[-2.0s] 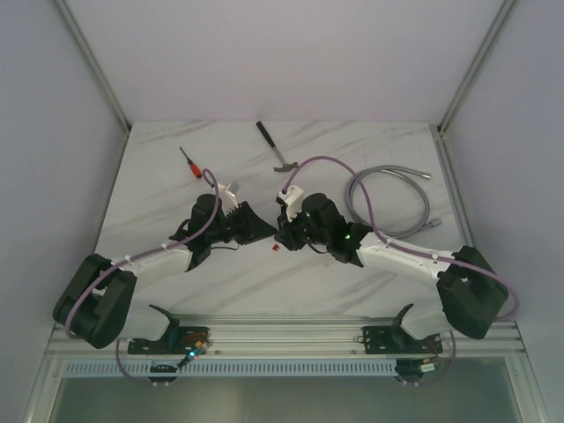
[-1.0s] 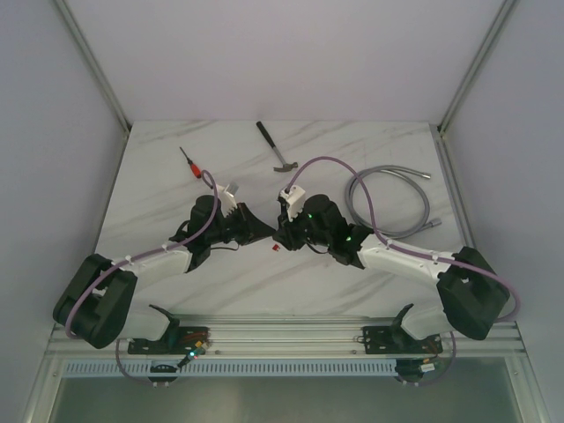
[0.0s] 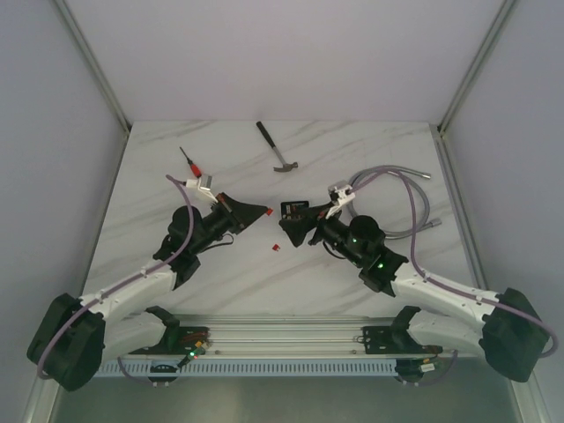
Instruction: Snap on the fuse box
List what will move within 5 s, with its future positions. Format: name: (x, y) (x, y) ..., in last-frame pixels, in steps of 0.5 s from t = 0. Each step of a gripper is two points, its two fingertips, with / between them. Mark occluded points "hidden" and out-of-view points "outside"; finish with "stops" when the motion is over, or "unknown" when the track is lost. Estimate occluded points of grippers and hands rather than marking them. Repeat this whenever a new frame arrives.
black fuse box: (295, 215) (295, 215) (295, 215) (295, 215) (295, 215) (295, 215) (295, 215) (295, 215) (298, 224) (304, 239) (304, 239)
red blade fuse: (269, 211) (271, 203) (273, 205) (274, 205) (273, 204) (272, 200) hidden hidden hidden hidden hidden
robot's left gripper: (266, 207)/(266, 207) (269, 199)/(269, 199) (270, 199)/(270, 199) (270, 200)/(270, 200) (271, 200)/(271, 200) (258, 207)/(264, 203) (256, 200)/(276, 194) (279, 184)/(290, 184) (292, 207)/(296, 207) (295, 220)/(303, 220) (259, 215)/(282, 213)
robot's right gripper: (280, 221)/(300, 210) (278, 209)/(286, 205) (276, 205)/(280, 202) (277, 203)/(279, 201) (275, 204)/(275, 203) (276, 196)/(276, 196) (291, 194)/(293, 194) (311, 203)/(313, 203) (316, 210)/(318, 209) (309, 216)/(311, 216) (304, 227)/(305, 226)

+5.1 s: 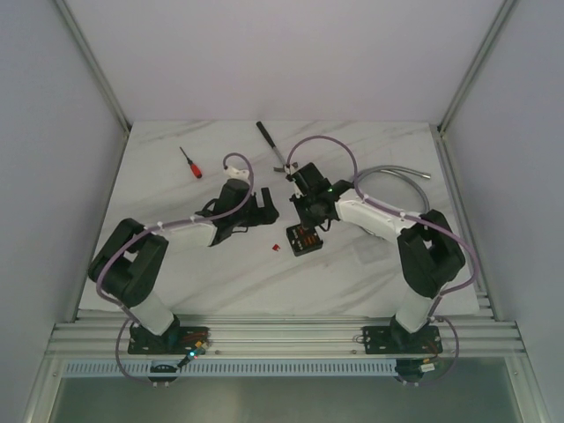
robot's left gripper: (253, 216)/(277, 213) (233, 218)/(258, 214) stops

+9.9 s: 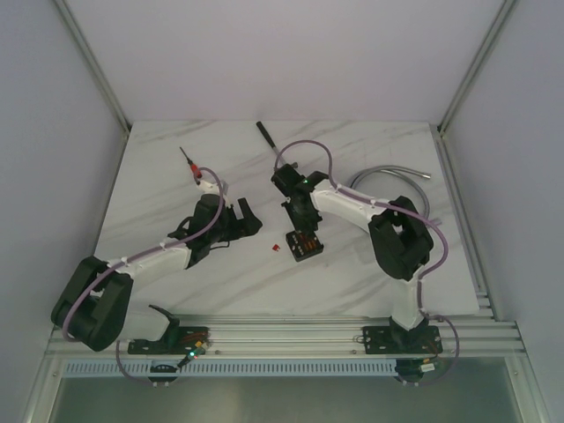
black fuse box: (305, 244) (305, 244) (305, 246) (305, 246) (303, 238) (300, 232) stops
red blade fuse: (276, 248) (276, 248) (276, 248) (276, 248) (276, 248) (276, 248) (276, 248) (276, 248) (276, 248) hidden (274, 230)
robot's left gripper: (236, 228)/(260, 223) (238, 229)/(261, 224) (239, 235)/(263, 230) (232, 239)/(256, 232) (219, 241)/(243, 231) (203, 246)/(224, 232) (203, 246)/(224, 232) (204, 247)/(226, 233) (206, 246)/(228, 233) (222, 240)/(243, 231) (250, 231)/(269, 234)
robot's right gripper: (306, 236)/(306, 235) (305, 234)/(305, 234) (304, 248)/(307, 247) (307, 265)/(310, 264) (293, 249)/(299, 246) (266, 248)/(278, 238) (265, 251)/(274, 240) (269, 252)/(276, 244) (271, 250)/(276, 246) (271, 240)/(276, 236) (272, 221)/(278, 219)

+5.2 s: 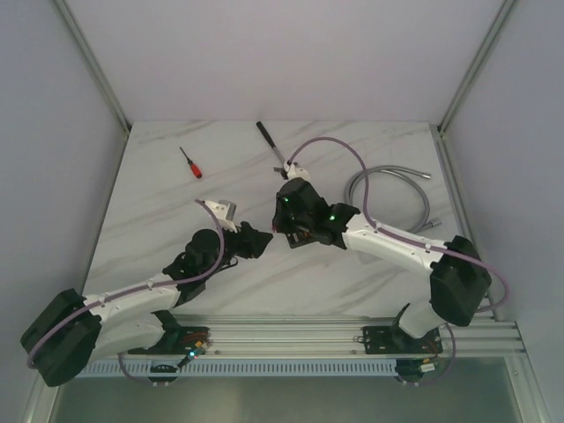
robot's left gripper: (257, 230)/(272, 233) (244, 225)/(260, 226) (214, 232)/(237, 223) (211, 237)/(233, 227) (212, 238)/(234, 228) (212, 238)/(235, 228) (212, 238)/(234, 228) (211, 239)/(233, 228) (211, 238)/(233, 228) (224, 238)/(244, 232) (219, 235)/(241, 229)
robot's right gripper: (273, 222)/(278, 222) (270, 224)/(277, 223) (266, 234)/(275, 230) (264, 235)/(274, 229) (267, 242)/(277, 237) (271, 246)/(280, 240) (270, 243)/(278, 237) (271, 243)/(277, 237) (272, 242)/(277, 238) (270, 232)/(273, 230) (266, 236)/(275, 231)

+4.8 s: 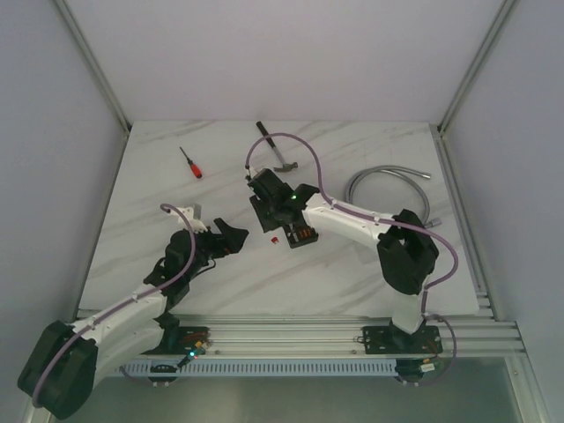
red blade fuse: (275, 240) (275, 240) (275, 240) (275, 240) (275, 239) (273, 235) hidden hidden hidden hidden (273, 225)
robot's left gripper: (225, 234)/(246, 230) (214, 239)/(237, 232) (214, 239)/(237, 231) (214, 239)/(236, 231) (215, 239)/(237, 231) (229, 233)/(249, 230) (247, 233)/(261, 234) (252, 229)/(261, 229) (255, 229)/(258, 229) (256, 229)/(256, 229) (269, 227)/(269, 227)
robot's right gripper: (264, 226)/(271, 222) (269, 240)/(279, 235) (269, 239)/(278, 235) (270, 240)/(277, 236) (271, 240)/(276, 237) (267, 229)/(272, 227) (260, 221)/(266, 220) (257, 225)/(262, 224) (253, 224)/(258, 224) (253, 225)/(259, 224) (280, 208)/(288, 203)

